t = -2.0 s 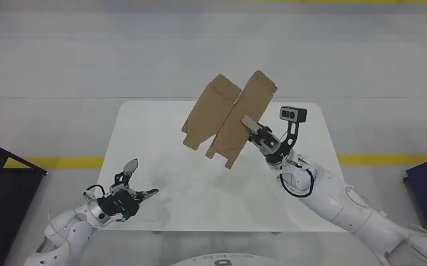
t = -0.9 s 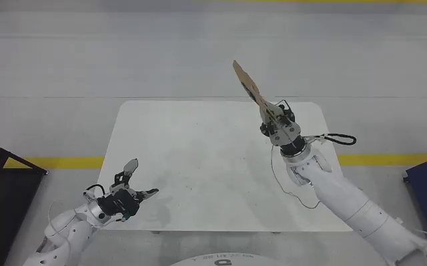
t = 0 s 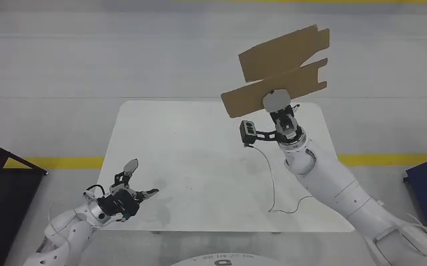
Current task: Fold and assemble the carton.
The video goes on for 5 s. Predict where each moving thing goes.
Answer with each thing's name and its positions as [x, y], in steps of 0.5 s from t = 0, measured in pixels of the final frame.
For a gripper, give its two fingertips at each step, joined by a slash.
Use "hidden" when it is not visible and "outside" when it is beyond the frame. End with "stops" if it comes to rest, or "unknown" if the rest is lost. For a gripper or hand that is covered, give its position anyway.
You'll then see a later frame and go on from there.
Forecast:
brown cardboard carton: [280, 72] [286, 63] [252, 87] [254, 100] [258, 101] [244, 112] [231, 124] [216, 137] [198, 152] [193, 155] [192, 154]
robot's left gripper: [136, 159]/[159, 192] [136, 159]/[159, 192] [136, 159]/[159, 192] [136, 159]/[159, 192] [136, 159]/[159, 192] [119, 144]/[140, 174] [126, 143]/[144, 171] [168, 157]/[165, 197] [181, 129]/[178, 175] [193, 144]/[191, 160] [187, 155]/[187, 155]
robot's right gripper: [270, 90]/[270, 90] [275, 81]/[275, 81] [260, 93]/[259, 93] [266, 100]/[265, 100] [269, 101]/[269, 101] [243, 119]/[243, 119] [245, 118]/[245, 118] [221, 145]/[221, 145] [205, 158]/[206, 158] stops

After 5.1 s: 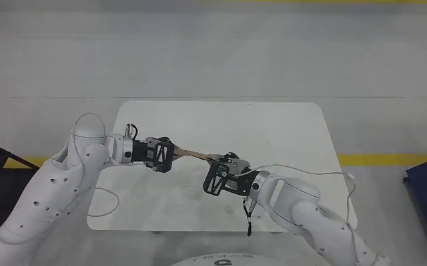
brown cardboard carton: [191, 154] [187, 142] [191, 140] [193, 140] [195, 139] [194, 141] [192, 142] [191, 144] [181, 139] [180, 142] [178, 144]
robot's left gripper: [186, 153]/[186, 154] [178, 138]/[178, 139] [180, 141]/[180, 141] [188, 143]/[188, 143] [188, 138]/[188, 139] [187, 135]/[187, 136] [188, 131]/[188, 132] [185, 132]/[185, 132] [168, 124]/[169, 124] [170, 131]/[170, 131] [173, 134]/[173, 135]
robot's right gripper: [207, 158]/[207, 157] [213, 168]/[241, 129] [210, 150]/[246, 109] [213, 133]/[254, 98] [196, 151]/[229, 110] [202, 143]/[235, 106] [196, 147]/[226, 108] [203, 149]/[232, 111] [222, 153]/[256, 112] [210, 152]/[237, 113] [201, 147]/[212, 128]

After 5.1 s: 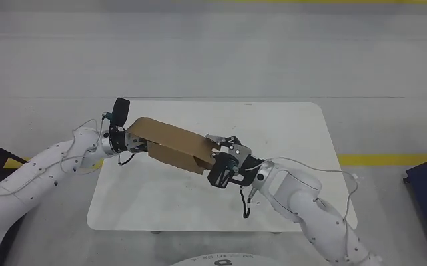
brown cardboard carton: [178, 145] [182, 146] [193, 144] [201, 135] [207, 129] [205, 128] [197, 134] [194, 135] [193, 135] [191, 134] [189, 142]
robot's left gripper: [173, 134]/[173, 134] [175, 129]/[174, 141] [143, 112]/[147, 155] [141, 114]/[146, 159] [141, 114]/[146, 159] [141, 112]/[148, 157] [175, 142]/[167, 186] [175, 139]/[169, 182] [181, 138]/[177, 174] [172, 140]/[169, 172] [173, 142]/[170, 170]
robot's right gripper: [200, 148]/[208, 132] [202, 146]/[203, 145] [218, 135]/[219, 134] [219, 133]/[219, 133] [219, 133]/[219, 133] [225, 121]/[225, 121] [213, 132]/[214, 132] [211, 135]/[211, 135] [207, 138]/[207, 138] [210, 136]/[210, 136] [206, 144]/[206, 144]

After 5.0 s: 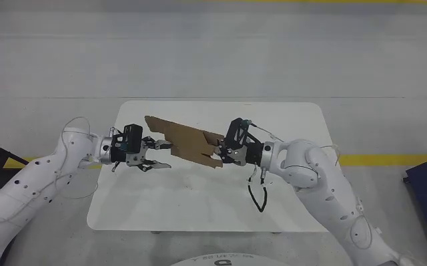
brown cardboard carton: [189, 142] [187, 139] [189, 144] [191, 150] [186, 151] [183, 154] [185, 156] [176, 146] [173, 144] [184, 158] [186, 160]
robot's left gripper: [173, 142]/[170, 170] [164, 134]/[164, 157] [169, 138]/[169, 158] [169, 140]/[167, 164] [172, 144]/[167, 175] [182, 156]/[173, 190] [187, 171]/[187, 172] [182, 161]/[181, 162] [168, 154]/[168, 154] [187, 178]/[187, 178] [184, 173]/[183, 174]
robot's right gripper: [206, 144]/[206, 144] [206, 143]/[206, 143] [206, 146]/[206, 145] [208, 143]/[209, 143] [203, 147]/[203, 147] [203, 149]/[203, 148] [203, 148]/[203, 148] [202, 154]/[207, 141] [219, 160]/[237, 118] [202, 161]/[223, 123] [194, 167]/[212, 128]

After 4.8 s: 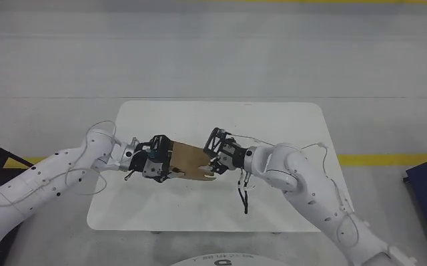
brown cardboard carton: [187, 160] [183, 160] [179, 160] [176, 163] [178, 166] [177, 167] [175, 168] [177, 170] [175, 162] [178, 165] [181, 168]
robot's left gripper: [186, 174]/[186, 175] [184, 175]/[184, 175] [177, 167]/[177, 168] [173, 178]/[173, 178] [174, 180]/[174, 181] [177, 177]/[175, 183] [177, 177]/[171, 193] [175, 183]/[175, 184] [174, 177]/[173, 178] [170, 175]/[170, 175] [173, 179]/[173, 179]
robot's right gripper: [198, 171]/[216, 133] [196, 166]/[215, 130] [204, 169]/[220, 129] [205, 165]/[217, 137] [199, 167]/[205, 148] [199, 162]/[199, 162] [199, 164]/[199, 163] [199, 164]/[200, 164] [212, 173]/[214, 154] [216, 144]/[220, 133] [196, 143]/[197, 138]

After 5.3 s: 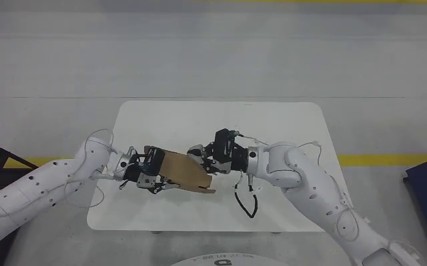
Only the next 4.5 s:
brown cardboard carton: [183, 170] [182, 162] [176, 156] [170, 154] [170, 159] [172, 159] [173, 155] stops
robot's left gripper: [181, 186]/[181, 187] [183, 180]/[183, 181] [173, 168]/[173, 169] [169, 171]/[169, 171] [172, 175]/[172, 176] [175, 176]/[175, 176] [177, 177]/[177, 177] [168, 161]/[168, 162] [171, 170]/[171, 171] [173, 173]/[172, 174]
robot's right gripper: [186, 155]/[186, 154] [182, 161]/[182, 161] [211, 132]/[211, 132] [200, 148]/[200, 148] [190, 165]/[190, 164] [188, 166]/[188, 165] [187, 173]/[187, 173] [212, 160]/[212, 160] [217, 145]/[218, 142] [214, 149]/[217, 131]

